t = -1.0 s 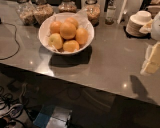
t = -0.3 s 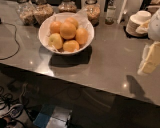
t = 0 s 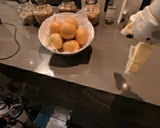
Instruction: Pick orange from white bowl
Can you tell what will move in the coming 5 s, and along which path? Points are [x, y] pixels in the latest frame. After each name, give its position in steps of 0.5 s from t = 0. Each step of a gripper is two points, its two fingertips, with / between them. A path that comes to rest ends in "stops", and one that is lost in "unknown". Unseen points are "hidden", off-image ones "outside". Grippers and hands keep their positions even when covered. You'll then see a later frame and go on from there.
robot gripper: [128, 73]/[122, 32] [106, 71]/[103, 33] [89, 69]/[95, 32] [77, 64]/[87, 29] [66, 60]/[78, 26] [61, 58]/[75, 25] [57, 54]/[72, 24] [58, 47]/[72, 21] [58, 41]/[72, 19] [57, 43]/[71, 21] [56, 44]/[70, 24]

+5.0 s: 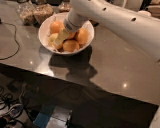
large orange: [68, 31] [68, 31] [67, 31] [69, 30] [73, 30] [78, 30] [80, 28] [82, 24] [85, 20] [84, 19] [82, 20]
robot gripper: [56, 44]/[70, 24] [57, 44]/[70, 26] [57, 44]/[69, 27] [59, 42]/[70, 27] [65, 40]/[75, 25] [71, 37]/[79, 24] [74, 33]/[81, 21] [76, 30]/[81, 18] [80, 26]/[84, 13] [80, 26]/[84, 12] [78, 27]/[82, 13]

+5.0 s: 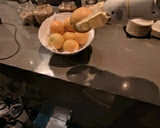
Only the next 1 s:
large orange: [82, 20] [77, 27] [74, 32]
robot gripper: [78, 27]/[82, 13] [76, 35]/[79, 17] [74, 43]/[76, 20]

